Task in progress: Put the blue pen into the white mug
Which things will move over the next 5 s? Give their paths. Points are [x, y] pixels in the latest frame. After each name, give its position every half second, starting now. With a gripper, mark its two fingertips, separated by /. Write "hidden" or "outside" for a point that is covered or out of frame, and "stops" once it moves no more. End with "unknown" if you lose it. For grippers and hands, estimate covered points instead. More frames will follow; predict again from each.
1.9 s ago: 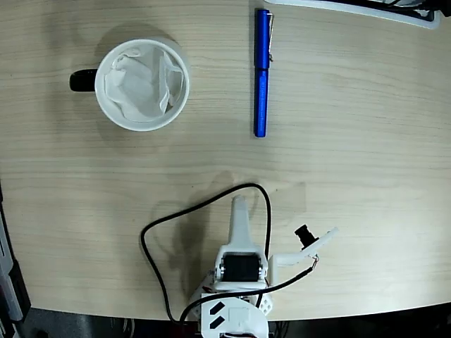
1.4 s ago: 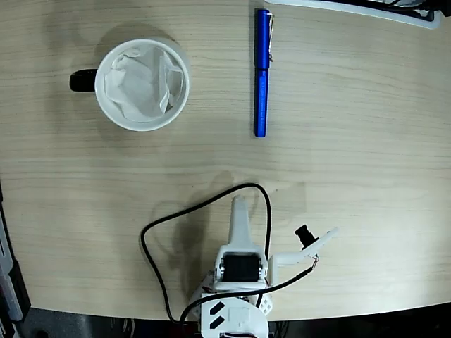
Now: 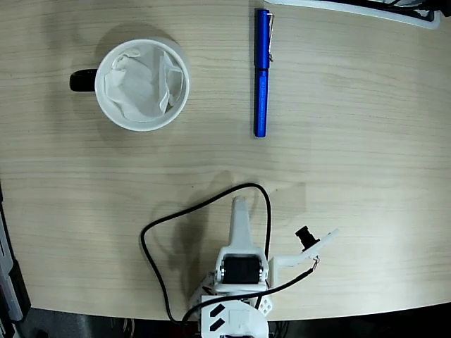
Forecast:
gripper: [238, 198]/[238, 198] [250, 208]/[250, 208] [260, 207]/[260, 207] [301, 168]/[301, 168] [320, 113]/[320, 113] [321, 80]/[314, 77] [300, 56]/[274, 48] [287, 53]/[260, 46] [278, 44]/[250, 39] [277, 41]/[267, 39] [277, 41]/[269, 39]

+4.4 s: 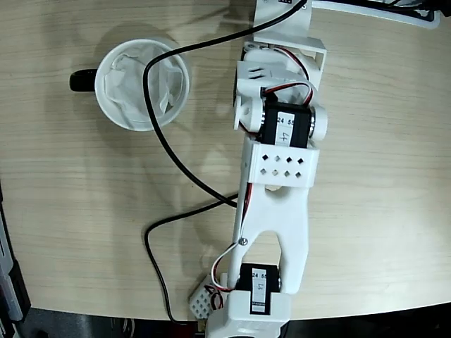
blue pen: hidden [268, 73] hidden hidden [282, 56] [212, 99] [141, 123] [124, 86] [145, 57] [155, 58] [155, 58]
gripper: [277, 41]/[261, 38] [277, 41]/[269, 39] [283, 33]/[274, 31] [296, 8]/[286, 6] [298, 52]/[286, 51] [221, 114]/[206, 115] [153, 132]/[140, 135] [131, 94]/[121, 98] [135, 86]/[81, 106] [188, 167]/[186, 169] [340, 239]/[340, 239]

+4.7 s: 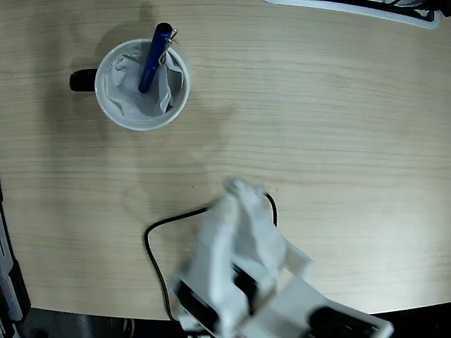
gripper: [249, 219]/[249, 219] [331, 203]/[331, 203] [268, 186]/[268, 186] [253, 194]/[253, 194] [251, 198]/[251, 198] [249, 206]/[249, 206] stops

